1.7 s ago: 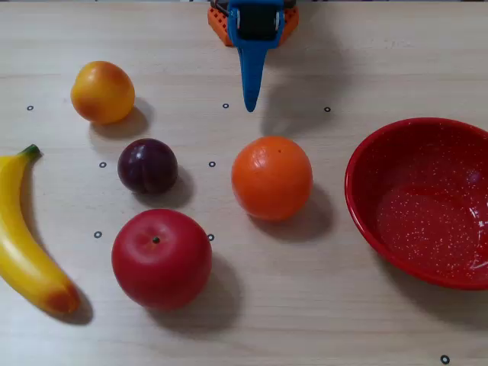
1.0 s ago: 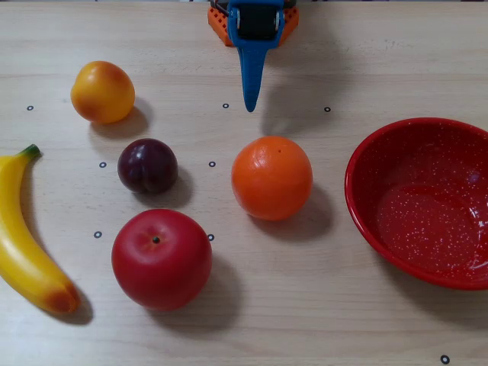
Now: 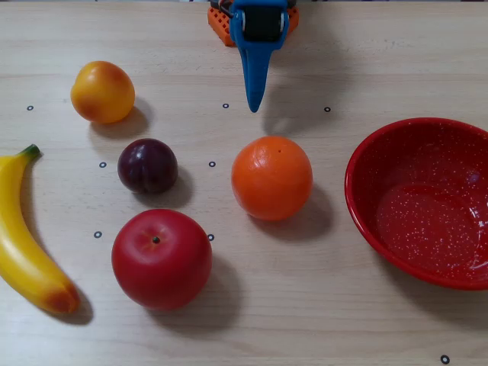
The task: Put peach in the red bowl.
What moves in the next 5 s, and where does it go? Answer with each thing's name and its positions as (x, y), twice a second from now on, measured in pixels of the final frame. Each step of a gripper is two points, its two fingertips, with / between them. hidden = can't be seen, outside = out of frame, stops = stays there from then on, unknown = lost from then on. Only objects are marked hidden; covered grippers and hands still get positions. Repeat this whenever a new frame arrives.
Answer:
blue robot gripper: (254, 111)/(254, 107) (205, 92)/(206, 87) (155, 72)/(158, 67) (117, 64)/(124, 52) (95, 73)/(112, 44) (75, 79)/(100, 34) (79, 78)/(101, 33) (86, 83)/(104, 38) (92, 89)/(108, 44) (99, 98)/(113, 52) (102, 110)/(115, 61)

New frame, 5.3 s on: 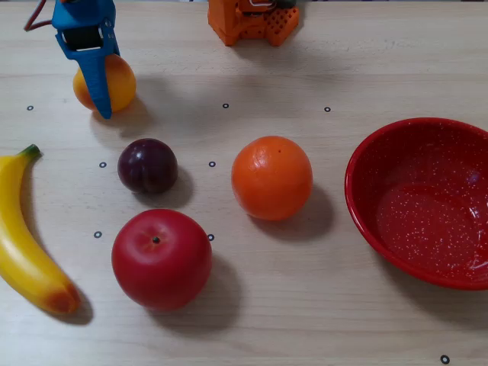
yellow-orange peach: (104, 83) (101, 84) (101, 84) (103, 84) (108, 77) (71, 40) (121, 48) (256, 70) (363, 89) (427, 115) (427, 152)
blue robot gripper: (107, 118)/(117, 67) (102, 117)/(114, 66) (103, 117)/(113, 66) (106, 117)/(114, 66) (110, 111)/(117, 59) (69, 78)/(86, 27) (134, 88)/(127, 32) (293, 106)/(238, 53) (415, 116)/(329, 77) (486, 137)/(385, 106) (482, 173)/(388, 142)

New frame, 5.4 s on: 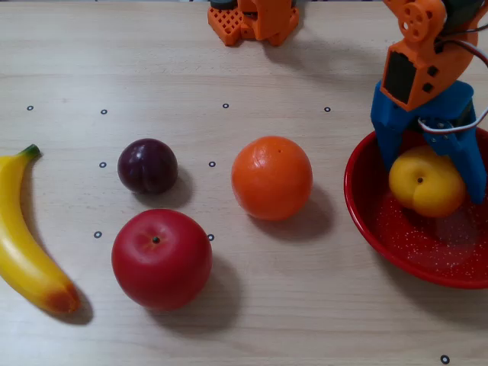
yellow-orange peach: (428, 181) (430, 188) (433, 194) (435, 200) stops
blue robot gripper: (478, 202)/(390, 171) (447, 179)/(386, 158) (416, 155)/(381, 144) (384, 132)/(377, 131) (309, 63)/(304, 61) (270, 48)/(267, 45) (256, 68)/(255, 65) (246, 89)/(246, 85) (249, 110)/(249, 105) stops

